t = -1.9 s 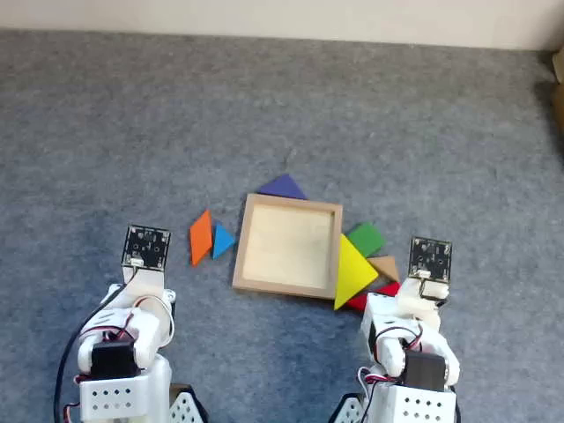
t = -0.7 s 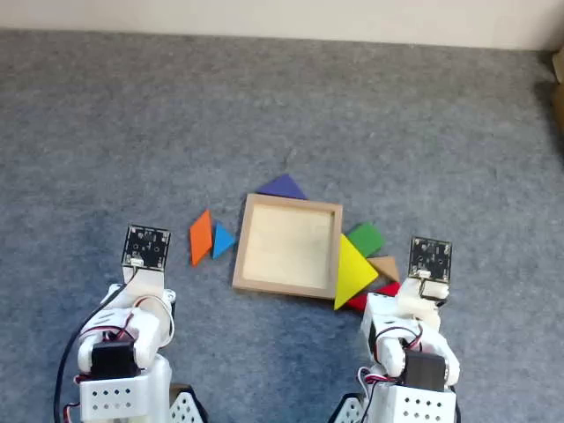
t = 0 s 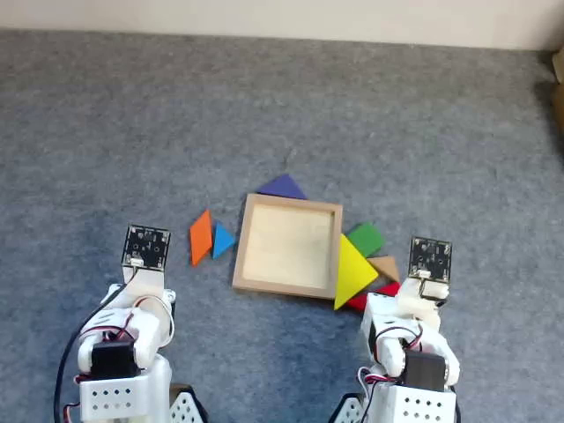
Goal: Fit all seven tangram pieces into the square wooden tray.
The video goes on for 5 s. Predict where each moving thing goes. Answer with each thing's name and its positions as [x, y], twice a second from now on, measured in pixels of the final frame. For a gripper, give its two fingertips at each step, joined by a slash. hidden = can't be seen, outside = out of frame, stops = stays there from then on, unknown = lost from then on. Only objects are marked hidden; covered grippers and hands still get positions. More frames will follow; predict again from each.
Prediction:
right gripper: [408, 305]/[417, 307] [424, 306]/[433, 308] [442, 295]/[452, 297] [428, 261]/[442, 263] [361, 257]/[386, 256] [351, 262]/[385, 260] [342, 265]/[384, 264] [341, 266]/[383, 264] [339, 267]/[382, 265] [338, 272]/[381, 270] [339, 273]/[381, 271]

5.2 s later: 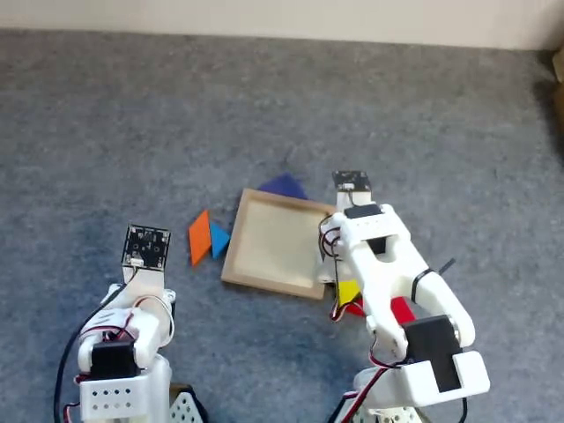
large yellow triangle: [354, 271] [358, 269] [357, 268] [356, 268] [355, 268] [354, 263] [354, 255] [338, 246] [293, 238] [268, 237] [264, 240]
right gripper: [340, 272]/[381, 271] [344, 271]/[383, 267] [342, 271]/[382, 264] [341, 271]/[380, 261] [340, 271]/[379, 259] [340, 266]/[379, 255] [339, 259]/[378, 248] [323, 251]/[362, 238] [279, 244]/[317, 229] [254, 241]/[293, 231] [251, 239]/[291, 238]

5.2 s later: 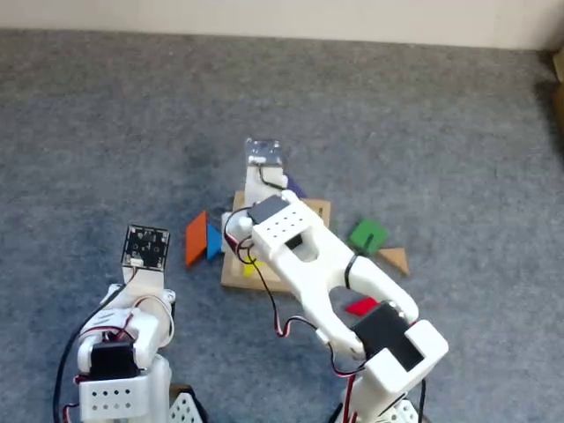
large yellow triangle: [263, 241] [263, 241] [258, 240] [253, 240] [251, 242] stops
right gripper: [249, 238]/[290, 241] [278, 230]/[301, 230] [281, 235]/[296, 233] [285, 238]/[299, 236] [314, 239]/[329, 237] [344, 240]/[360, 239] [362, 264]/[382, 266] [380, 287]/[404, 293] [378, 316]/[418, 326] [377, 323]/[422, 331] [384, 325]/[428, 331]

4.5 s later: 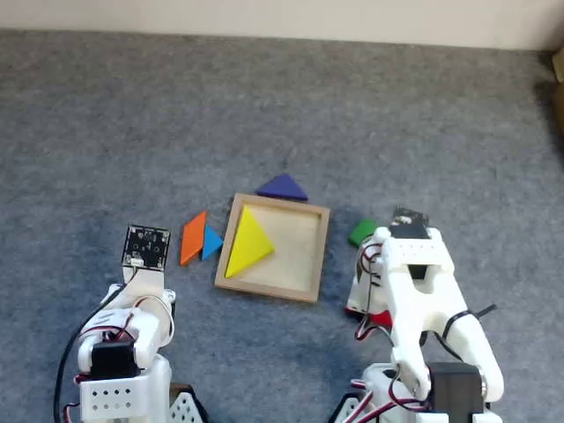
large red triangle: [389, 310] [389, 310] [396, 299] [402, 290] [402, 289] [402, 287] [401, 283] [400, 282] [401, 285] [402, 289] [400, 299]
right gripper: [377, 323]/[422, 331] [384, 325]/[428, 331] [394, 309]/[437, 315] [399, 294]/[442, 300] [390, 290]/[434, 291] [381, 286]/[425, 281] [377, 282]/[420, 271] [376, 279]/[419, 268] [378, 282]/[421, 271] [380, 285]/[422, 275] [382, 292]/[422, 288]

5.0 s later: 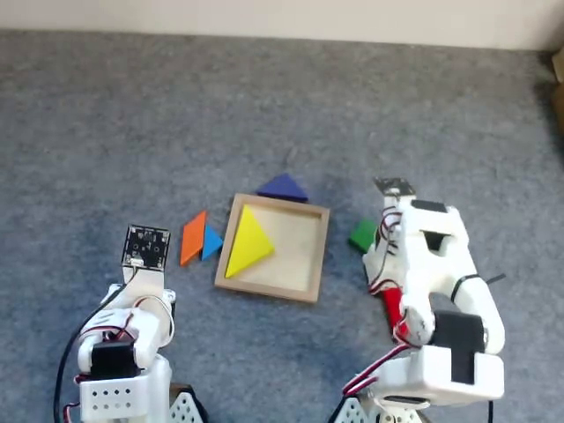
right gripper: [382, 292]/[422, 288] [383, 297]/[422, 294] [383, 300]/[422, 297] [383, 298]/[422, 294] [383, 295]/[421, 291] [384, 297]/[422, 292] [386, 300]/[422, 296] [386, 305]/[423, 304] [386, 310]/[423, 312] stops

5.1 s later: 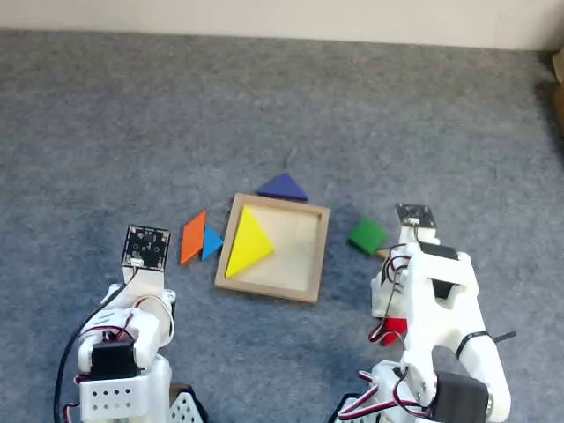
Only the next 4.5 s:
right gripper: [385, 312]/[422, 314] [382, 312]/[420, 312] [382, 313]/[420, 310] [381, 312]/[419, 310] [381, 309]/[419, 306] [382, 300]/[421, 298] [382, 298]/[423, 295] [382, 290]/[424, 286] [377, 296]/[420, 289] [372, 301]/[416, 293]

